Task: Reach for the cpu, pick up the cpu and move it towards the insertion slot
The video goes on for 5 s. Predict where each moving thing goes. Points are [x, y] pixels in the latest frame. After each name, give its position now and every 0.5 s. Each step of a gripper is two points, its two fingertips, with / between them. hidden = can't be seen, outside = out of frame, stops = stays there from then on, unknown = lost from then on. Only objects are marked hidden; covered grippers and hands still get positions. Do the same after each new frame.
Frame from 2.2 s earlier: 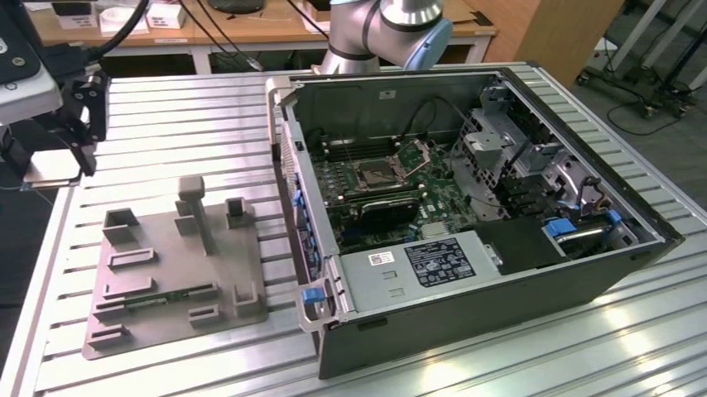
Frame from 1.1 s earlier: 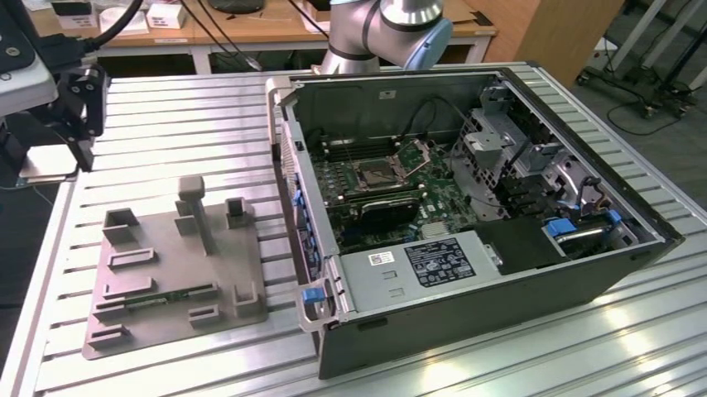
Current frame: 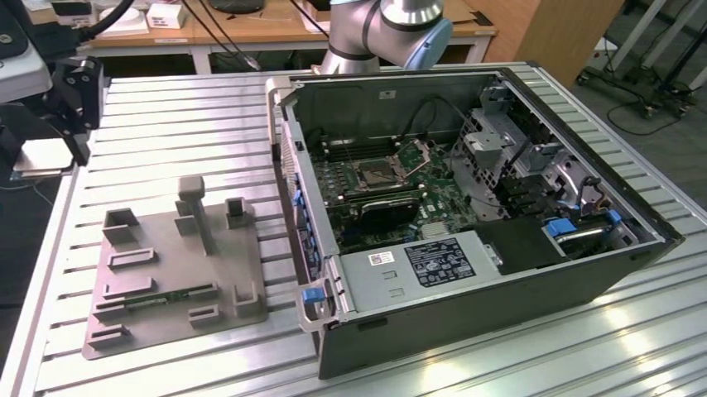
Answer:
square silver CPU: [43, 158] [40, 155] [38, 152] [36, 149] [34, 147] [32, 144] [30, 141] [27, 138] [25, 136] [22, 133] [20, 130]
gripper: [84, 156]/[28, 160] [82, 153]/[26, 157] [80, 150]/[24, 154] [79, 148]/[21, 151] [77, 145]/[19, 149] [76, 143]/[17, 146] [74, 140]/[15, 144] [73, 138]/[13, 141] [71, 135]/[11, 138] [69, 133]/[9, 135] [67, 130]/[6, 132]

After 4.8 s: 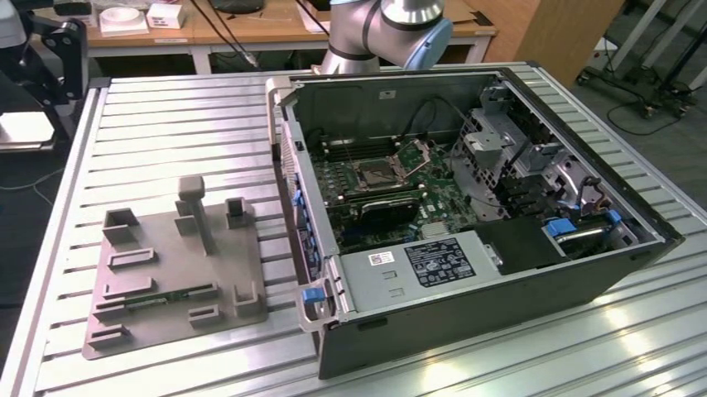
square silver CPU: [21, 131] [18, 128] [16, 124] [14, 120] [12, 117] [10, 113] [8, 109] stops
gripper: [68, 131]/[7, 133] [66, 128]/[5, 130] [64, 124]/[2, 127] [62, 121]/outside [60, 118]/outside [58, 114]/outside [56, 111]/outside [54, 109]/outside [54, 108]/outside [55, 108]/outside [60, 108]/outside

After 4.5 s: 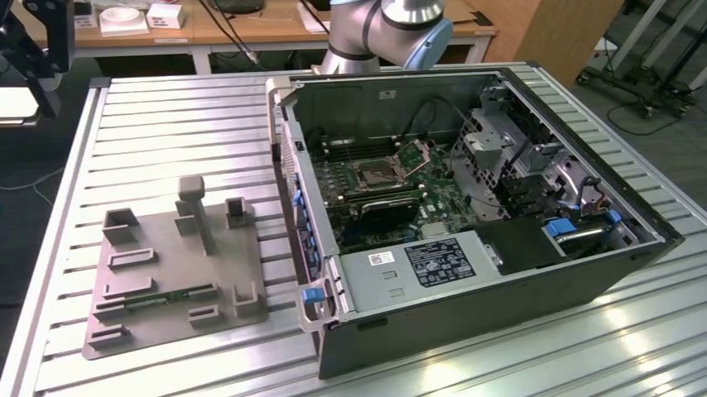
square silver CPU: [7, 106] [11, 106] [15, 105] [20, 105] [24, 105] [29, 105] [34, 105] [39, 105] [44, 104] [49, 104] [54, 104]
gripper: [55, 108]/outside [60, 108]/outside [64, 108]/outside [69, 107]/[5, 109] [73, 107]/[10, 108] [78, 107]/[15, 108] [82, 107]/[19, 108] [87, 106]/[24, 107] [91, 106]/[28, 107] [95, 106]/[33, 107] [101, 106]/[39, 107]

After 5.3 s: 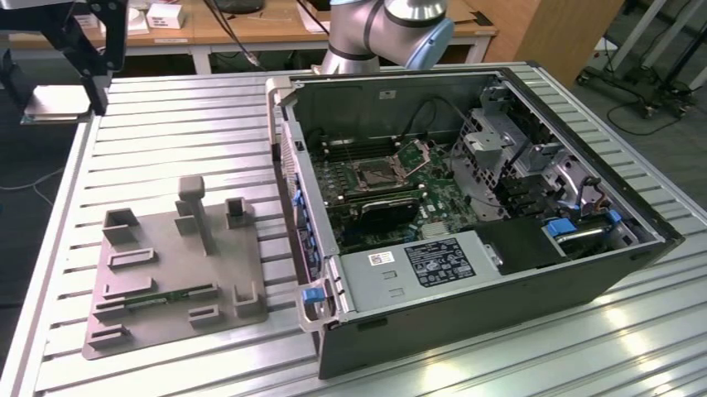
square silver CPU: [57, 104] [64, 104] [70, 103] [77, 103] [84, 102] [91, 102] [98, 101] [105, 101] [112, 100] [118, 100] [124, 99]
gripper: [104, 106]/[43, 106] [109, 105]/[49, 106] [115, 105]/[55, 106] [121, 105]/[61, 105] [132, 104]/[73, 105] [137, 104]/[79, 105] [142, 103]/[84, 104] [147, 103]/[89, 104] [151, 103]/[94, 104] [157, 103]/[101, 103] [162, 102]/[106, 103]

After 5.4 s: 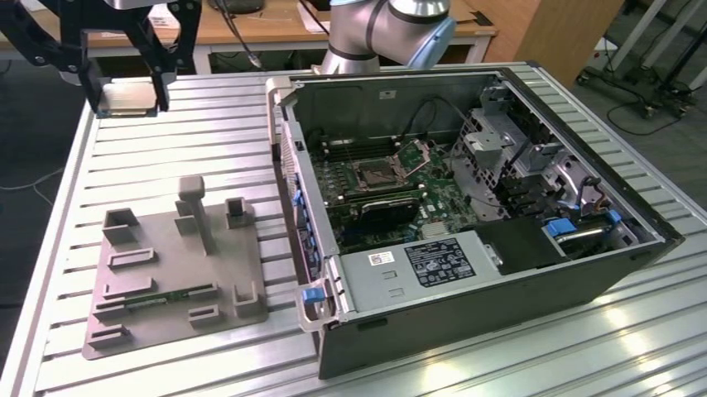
square silver CPU: [128, 99] [133, 98] [138, 98] [143, 98] [148, 97] [154, 97] [160, 97] [166, 96] [171, 96] [177, 96] [182, 95]
gripper: [166, 102]/[110, 103] [170, 102]/[115, 103] [175, 102]/[120, 102] [180, 101]/[125, 102] [185, 101]/[131, 102] [190, 101]/[136, 101] [195, 101]/[142, 101] [201, 100]/[148, 101] [205, 100]/[153, 101] [210, 100]/[158, 100] [215, 99]/[163, 100]

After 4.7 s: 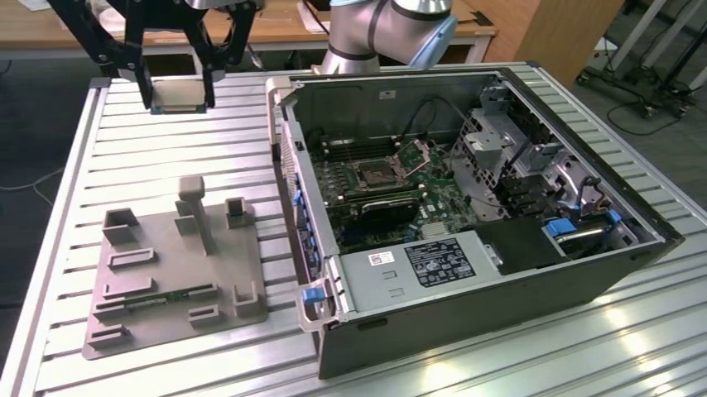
square silver CPU: [179, 96] [184, 95] [188, 95] [193, 95] [196, 94] [198, 94] [199, 94] [201, 94] [204, 94] stops
gripper: [212, 100]/[160, 100] [217, 99]/[165, 100] [221, 99]/[170, 100] [226, 99]/[175, 99] [228, 99]/[177, 99] [230, 99]/[180, 99] [232, 99]/[181, 99] [233, 98]/[183, 99] [235, 98]/[185, 99] stops

